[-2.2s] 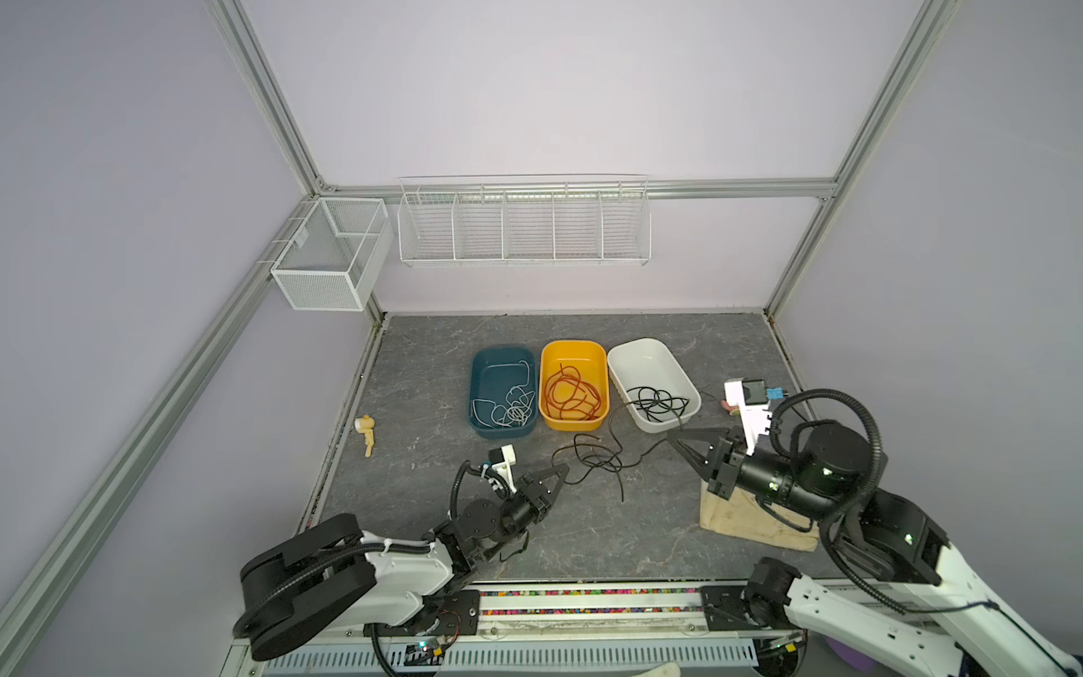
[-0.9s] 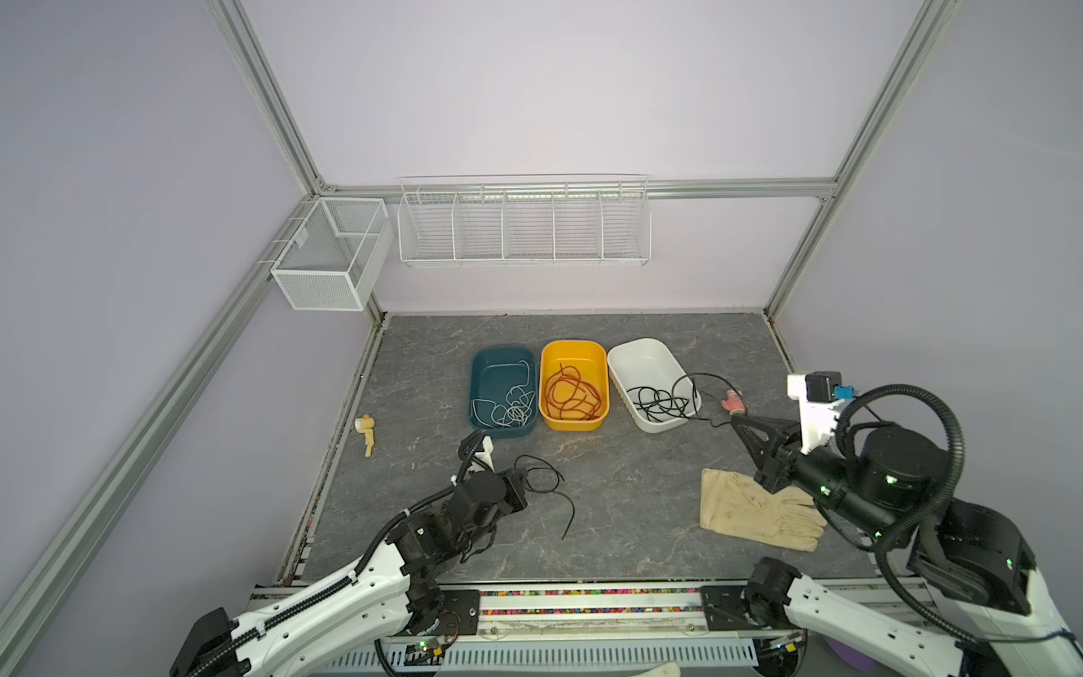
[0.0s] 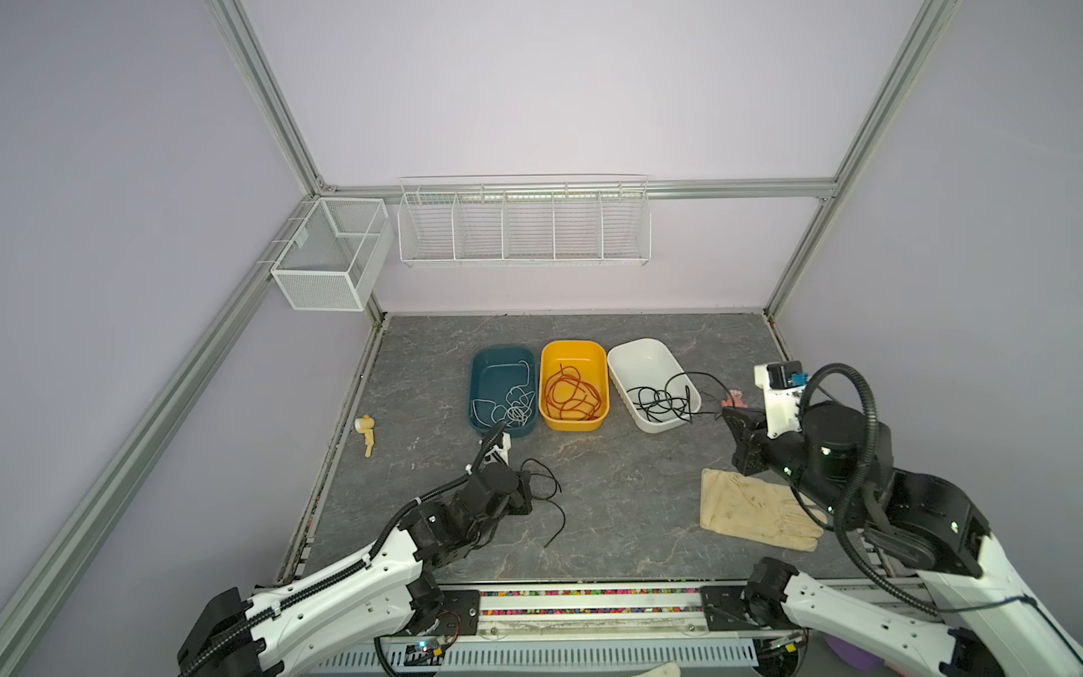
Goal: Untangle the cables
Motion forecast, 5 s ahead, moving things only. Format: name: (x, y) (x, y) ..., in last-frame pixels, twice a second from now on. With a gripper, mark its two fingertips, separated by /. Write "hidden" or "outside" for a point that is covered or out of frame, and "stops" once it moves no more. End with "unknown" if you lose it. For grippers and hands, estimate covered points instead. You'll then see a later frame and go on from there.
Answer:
black cable: (687, 396) (674, 388) (661, 380) (652, 381) stops
black cable: (541, 489) (544, 488) (546, 486) (552, 490) (560, 494) (562, 494) (561, 494) (559, 494) (560, 490) (564, 478) (568, 467)
left gripper: (525, 493)/(530, 499) (527, 493)/(532, 499) (529, 493)/(534, 499) (536, 496)/(540, 503) (543, 499)/(547, 505) (545, 500)/(548, 507) (544, 501)/(547, 508) (542, 501)/(546, 508) (543, 496)/(546, 503) (547, 483)/(550, 490) (551, 470)/(554, 477)
right gripper: (723, 413)/(726, 408) (704, 390)/(708, 384) (686, 367)/(690, 360) (670, 360)/(673, 353) (659, 365)/(662, 358) (652, 368)/(654, 361) (649, 370)/(651, 360) (652, 371)/(653, 356) (659, 388)/(659, 368) (674, 427)/(669, 404) (688, 466)/(679, 440)

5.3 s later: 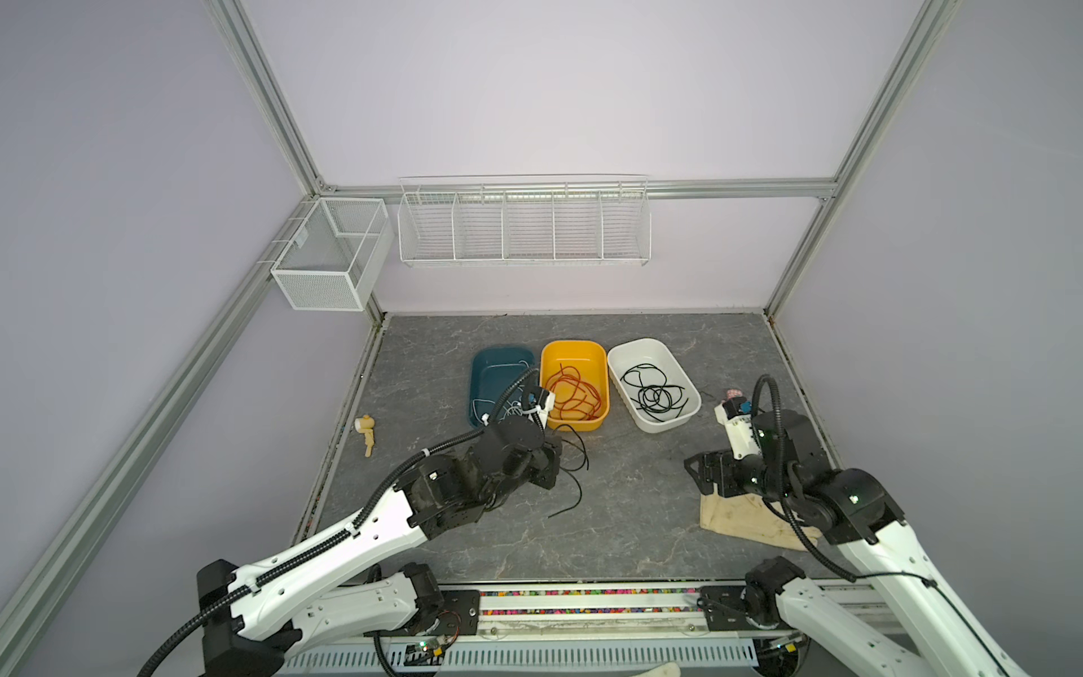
black cable: (570, 460) (602, 428) (634, 398) (651, 383) stops
left gripper: (553, 462)/(557, 469) (593, 425)/(596, 431) (630, 389)/(634, 394) (650, 366)/(655, 369) (658, 359)/(663, 362) (655, 367)/(660, 371) (650, 371)/(656, 374) (648, 377)/(655, 381) (646, 374)/(657, 378) (644, 371)/(659, 376) (641, 361)/(659, 368)

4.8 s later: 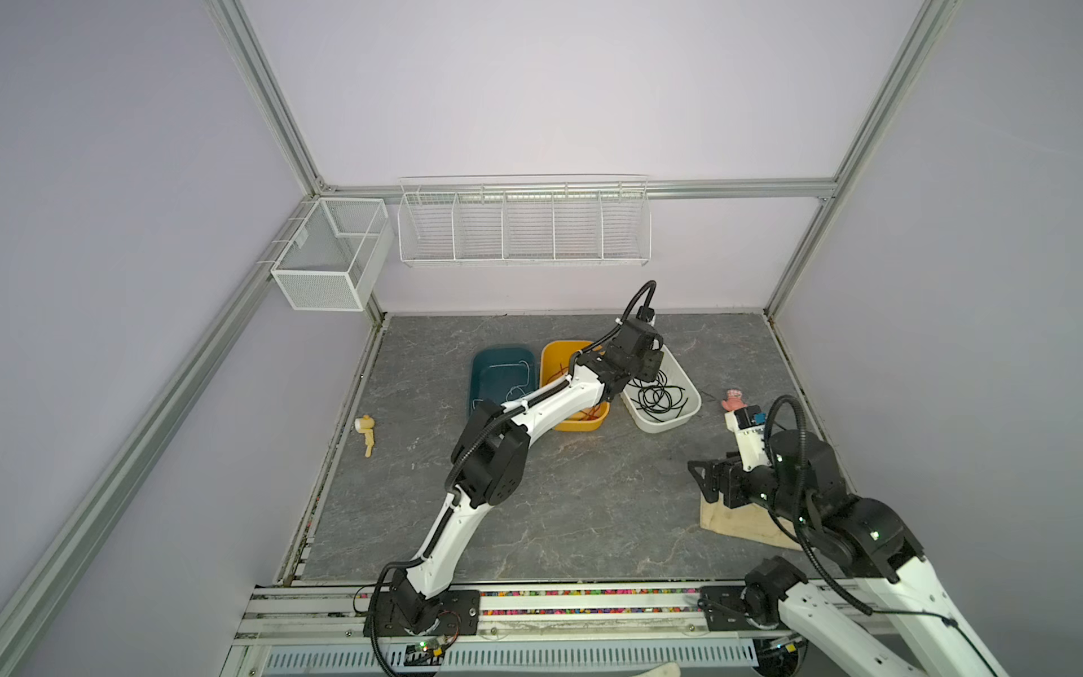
left gripper: (643, 369)/(660, 374) (634, 354)/(653, 360) (579, 390)/(596, 394) (506, 423)/(524, 424) (467, 421)/(488, 420) (437, 412)/(461, 409) (420, 403)/(446, 399) (417, 395)/(444, 390) stops
right gripper: (702, 494)/(689, 464) (706, 492)/(693, 461) (714, 487)/(705, 455) (713, 480)/(710, 448) (713, 477)/(712, 445) (714, 475)/(713, 443) (710, 466)/(710, 434) (709, 435)/(716, 410) (709, 424)/(725, 406) stops

